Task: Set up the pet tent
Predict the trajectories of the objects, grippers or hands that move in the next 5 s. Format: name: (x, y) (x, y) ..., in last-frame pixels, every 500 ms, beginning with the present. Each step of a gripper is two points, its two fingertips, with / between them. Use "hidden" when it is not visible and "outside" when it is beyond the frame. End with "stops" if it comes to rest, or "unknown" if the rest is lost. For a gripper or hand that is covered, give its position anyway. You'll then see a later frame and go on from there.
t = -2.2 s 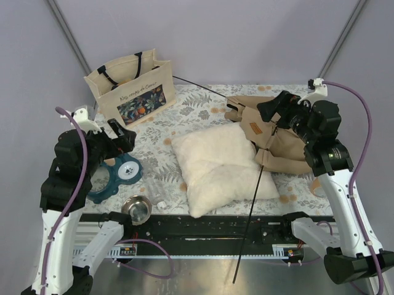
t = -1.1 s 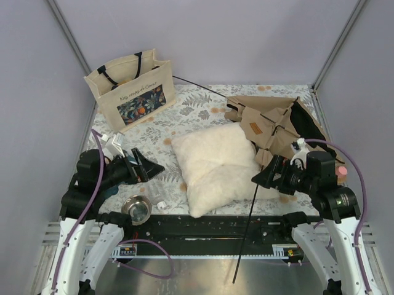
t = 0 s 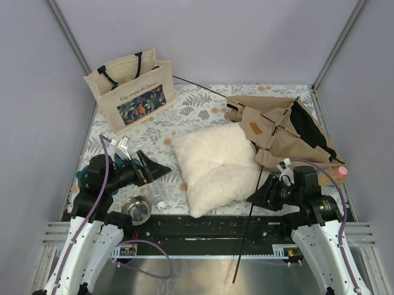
tan fabric pet tent with black poles: (281, 131) (281, 130) (282, 128) (282, 128) (282, 127) (283, 126) (285, 125) (285, 123) (286, 121) stops
robot's left gripper: (160, 172)/(171, 168) (189, 184)/(199, 184) (220, 199)/(230, 205) (247, 205)/(256, 211) (252, 210)/(255, 212) (255, 210)/(255, 210) (253, 202)/(253, 202) (262, 199)/(263, 199) (273, 198)/(273, 199) (281, 197)/(281, 197) (279, 193)/(285, 197)
robot's right gripper: (247, 199)/(252, 203) (250, 195)/(250, 195) (251, 180)/(251, 181) (251, 177)/(251, 178) (250, 177)/(250, 177) (252, 177)/(263, 185) (255, 203)/(266, 204) (251, 212)/(260, 211) (253, 216)/(261, 212) (257, 212)/(262, 211) (263, 214)/(263, 214)

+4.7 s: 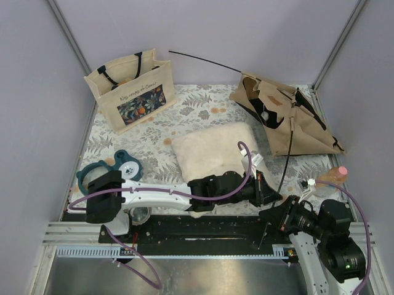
tan fabric pet tent with black poles: (287, 118) (286, 119) (286, 117) (288, 115) (288, 115) (288, 115) (288, 115) (288, 115) (285, 117) (281, 119) (278, 120)
robot's left gripper: (281, 196)/(281, 196) (273, 185)/(289, 195) (237, 154)/(254, 160) (240, 170)/(253, 176) (263, 161)/(274, 170) (278, 151)/(287, 158) (275, 153)/(283, 158) (278, 152)/(280, 154) (270, 158)/(270, 158) (258, 160)/(258, 160) (253, 162)/(253, 162)
robot's right gripper: (260, 212)/(261, 212) (266, 216)/(266, 216) (269, 212)/(269, 212) (273, 200)/(273, 200) (273, 200)/(273, 200) (270, 200)/(270, 200) (270, 200)/(270, 200) (270, 200)/(270, 200) (268, 202)/(268, 202) (259, 193)/(259, 193) (255, 184)/(255, 184)

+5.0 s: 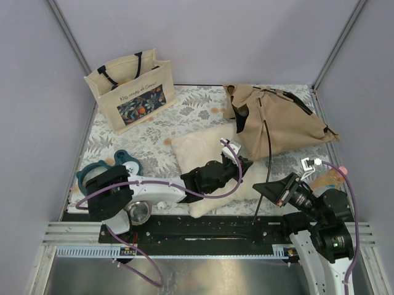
tan fabric pet tent with black poles: (278, 120) (281, 117) (286, 114) (288, 114) (289, 114) (291, 114) (293, 114) (304, 121) (308, 126) (305, 127) (303, 127)
robot's left gripper: (252, 162)/(252, 162) (253, 166)/(253, 166) (253, 168)/(253, 168) (252, 173)/(252, 173) (249, 180)/(249, 180) (248, 182)/(248, 182) (248, 182)/(248, 182) (254, 186)/(254, 186) (255, 188)/(255, 188) (251, 189)/(251, 189) (251, 192)/(251, 192)
robot's right gripper: (255, 183)/(255, 183) (253, 174)/(253, 174) (254, 160)/(254, 160) (255, 149)/(255, 149) (258, 144)/(258, 144) (257, 144)/(257, 144) (257, 143)/(257, 143) (259, 142)/(259, 142) (262, 146)/(262, 146) (261, 149)/(261, 149) (257, 153)/(257, 153)

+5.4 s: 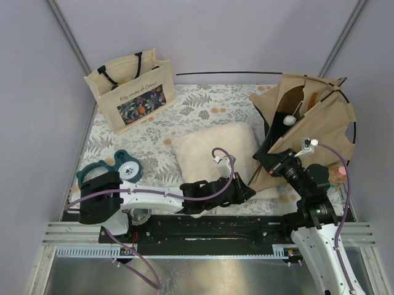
robot's right gripper: (257, 153)/(257, 153) (260, 154)/(260, 154) (259, 156)/(259, 156) (257, 156)/(257, 156) (255, 160)/(256, 160) (251, 168)/(256, 168) (251, 177)/(255, 177) (249, 182)/(251, 181) (253, 179)/(253, 179) (259, 175)/(259, 175) (262, 176)/(262, 176)

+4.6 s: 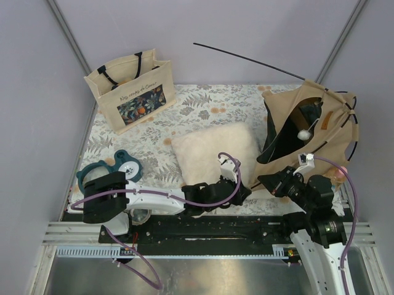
tan fabric pet tent with black poles: (305, 133) (306, 133) (305, 133) (305, 133) (305, 133) (304, 132) (302, 130) (302, 126) (302, 126) (305, 129) (303, 132)
robot's left gripper: (250, 192)/(250, 192) (250, 193)/(250, 193) (251, 193)/(251, 193) (252, 194)/(252, 194) (251, 194)/(251, 194) (251, 194)/(251, 194) (251, 194)/(251, 194) (247, 198)/(251, 201) (236, 190)/(246, 196) (225, 185)/(237, 192) (220, 182)/(235, 190)
robot's right gripper: (260, 176)/(260, 176) (263, 176)/(263, 176) (263, 175)/(263, 175) (264, 174)/(264, 174) (264, 174)/(264, 174) (261, 177)/(261, 177) (259, 178)/(259, 178) (260, 177)/(260, 177) (259, 175)/(263, 176) (277, 164)/(291, 173) (302, 155)/(319, 168)

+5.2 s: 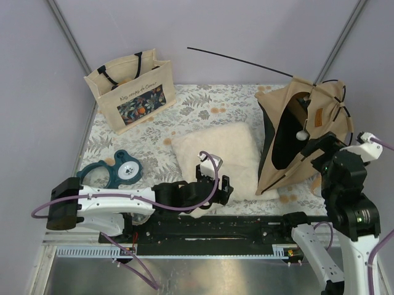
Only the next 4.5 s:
tan fabric pet tent with black poles: (302, 133) (302, 133) (302, 133) (302, 133) (302, 133) (300, 131) (298, 130) (293, 122) (286, 99) (263, 87)
robot's left gripper: (217, 181)/(232, 188) (206, 178)/(222, 185) (201, 179)/(217, 185) (191, 177)/(208, 183) (175, 169)/(193, 174) (172, 170)/(190, 175) (168, 168)/(185, 171) (159, 166)/(176, 169) (157, 166)/(173, 167) (160, 169)/(175, 177)
robot's right gripper: (311, 140)/(333, 155) (328, 124)/(349, 142) (330, 135)/(336, 141) (324, 122)/(324, 122) (317, 101)/(322, 105) (328, 124)/(346, 142) (327, 129)/(327, 129) (312, 104)/(312, 104) (300, 81)/(300, 81) (281, 76)/(281, 76)

